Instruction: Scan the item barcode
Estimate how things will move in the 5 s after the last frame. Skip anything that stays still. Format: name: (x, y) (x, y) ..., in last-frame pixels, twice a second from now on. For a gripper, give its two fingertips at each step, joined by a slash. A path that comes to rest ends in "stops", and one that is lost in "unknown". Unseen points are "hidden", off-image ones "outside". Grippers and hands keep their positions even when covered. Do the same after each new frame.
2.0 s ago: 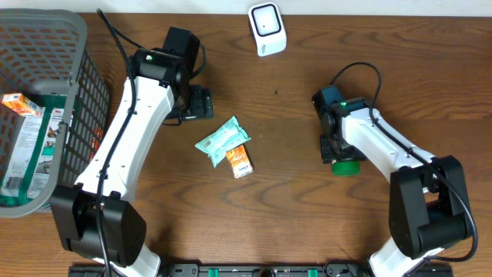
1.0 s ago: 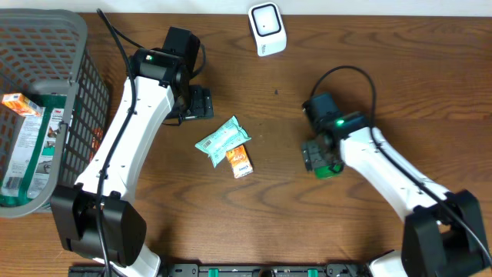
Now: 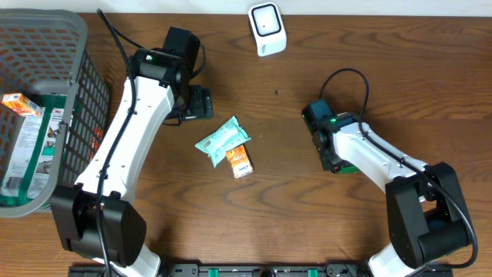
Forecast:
white jar with green lid: (345, 156) (340, 151) (335, 145) (330, 138) (326, 125) (311, 135) (295, 149) stops
robot's right gripper: (339, 160)/(365, 155) (344, 155)/(365, 154) (334, 154)/(356, 154) (314, 134)/(332, 136) (317, 111)/(322, 113) (296, 137)/(312, 141) (287, 149)/(304, 152) (285, 148)/(309, 153) (286, 149)/(309, 154) (319, 115)/(349, 122) (390, 106)/(429, 118)

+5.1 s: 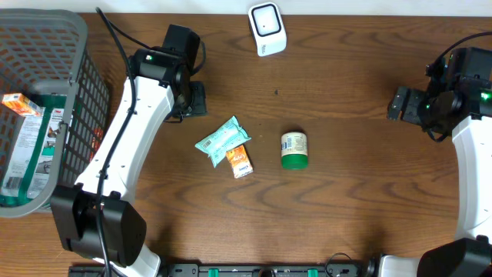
small orange tissue pack: (22, 105) (22, 105) (22, 105) hidden hidden hidden hidden hidden (167, 119) (185, 127) (189, 127)
robot's left gripper: (176, 108)/(198, 107) (12, 35)/(49, 15) outside/(7, 54) (21, 91)/(47, 77) (16, 95)/(39, 78) (15, 111)/(34, 93) (26, 108)/(29, 105) outside (158, 112)/(164, 111) (187, 134)/(192, 134) (186, 134)/(197, 135)

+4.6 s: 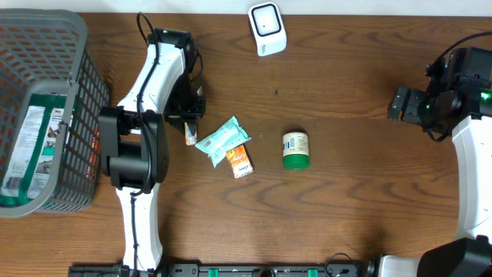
robot's left gripper: (188, 133)/(193, 134) (183, 134)/(200, 135) (176, 116)/(201, 119) (11, 57)/(59, 41) (34, 128)/(68, 108) (50, 138)/(80, 120) (48, 127)/(77, 109) (46, 128)/(76, 111) (50, 133)/(84, 117) (71, 150)/(102, 137) (68, 136)/(76, 132)

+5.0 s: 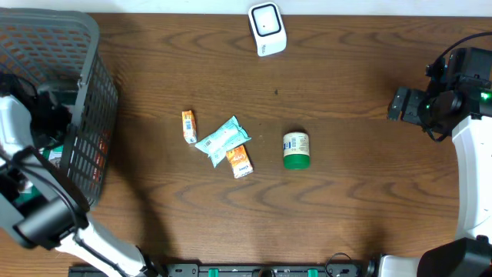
green and white 3M packet: (44, 148) (44, 148) (44, 148) (46, 148) (48, 147) (48, 146) (48, 146) (49, 146) (51, 147) (55, 148) (56, 149)
red Nescafe sachet: (100, 156) (100, 156) (100, 156) (100, 158) (101, 159) (94, 159) (91, 157) (93, 158) (94, 159) (97, 161) (87, 159)
grey plastic basket: (50, 112) (50, 112) (50, 112) (51, 112) (53, 112) (54, 112) (54, 112) (54, 112) (55, 112) (58, 113) (60, 113)
robot's left gripper: (68, 136)/(76, 132) (85, 144)/(88, 143) (87, 150)/(103, 144) (67, 145)/(90, 136) (85, 147)/(104, 139) (91, 148)/(104, 144) (74, 143)/(93, 137) (68, 160)/(95, 152) (56, 161)/(87, 153) (67, 149)/(100, 140) (58, 159)/(93, 152)

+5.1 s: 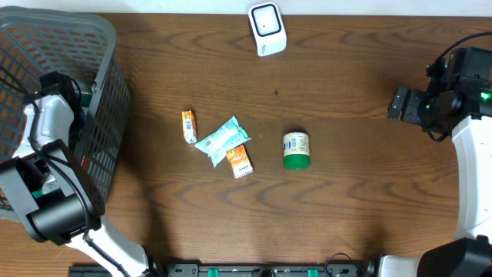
green and white 3M packet: (56, 149) (56, 149) (55, 149) (55, 150) (54, 151) (52, 152) (52, 152) (31, 117) (8, 65) (63, 58) (209, 92)
red Nescafe sachet: (85, 158) (82, 158) (77, 157) (78, 156) (75, 158) (63, 161) (61, 161) hidden hidden hidden hidden
robot's left gripper: (54, 158)/(90, 152) (47, 152)/(86, 145) (37, 149)/(76, 140) (53, 145)/(91, 141) (42, 154)/(78, 148) (35, 157)/(61, 152) (34, 156)/(58, 149) (47, 152)/(50, 152) outside (61, 57)/(65, 56) (218, 118)/(220, 119)

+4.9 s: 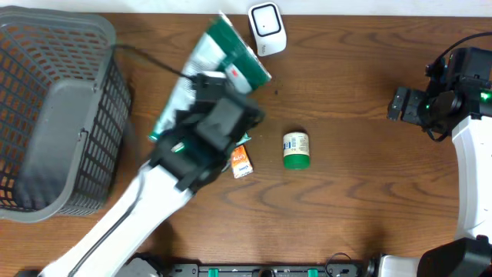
green and white 3M packet: (209, 88) (211, 106) (213, 123) (214, 141) stops
robot's left gripper: (203, 109)/(205, 109) (242, 136)/(244, 136) (225, 138)/(227, 137) (215, 142)/(246, 139) (196, 118)/(231, 116) (107, 108)/(144, 98) (119, 107)/(156, 95) (155, 108)/(159, 107) (172, 126)/(174, 126) (161, 137)/(190, 130) (160, 138)/(191, 130)
robot's right gripper: (390, 107)/(430, 119) (390, 107)/(430, 119) (390, 107)/(430, 119) (390, 107)/(430, 119) (390, 107)/(430, 119) (390, 107)/(430, 119) (390, 107)/(430, 119) (390, 107)/(430, 119) (390, 106)/(430, 118) (385, 100)/(422, 113) (370, 127)/(374, 129)

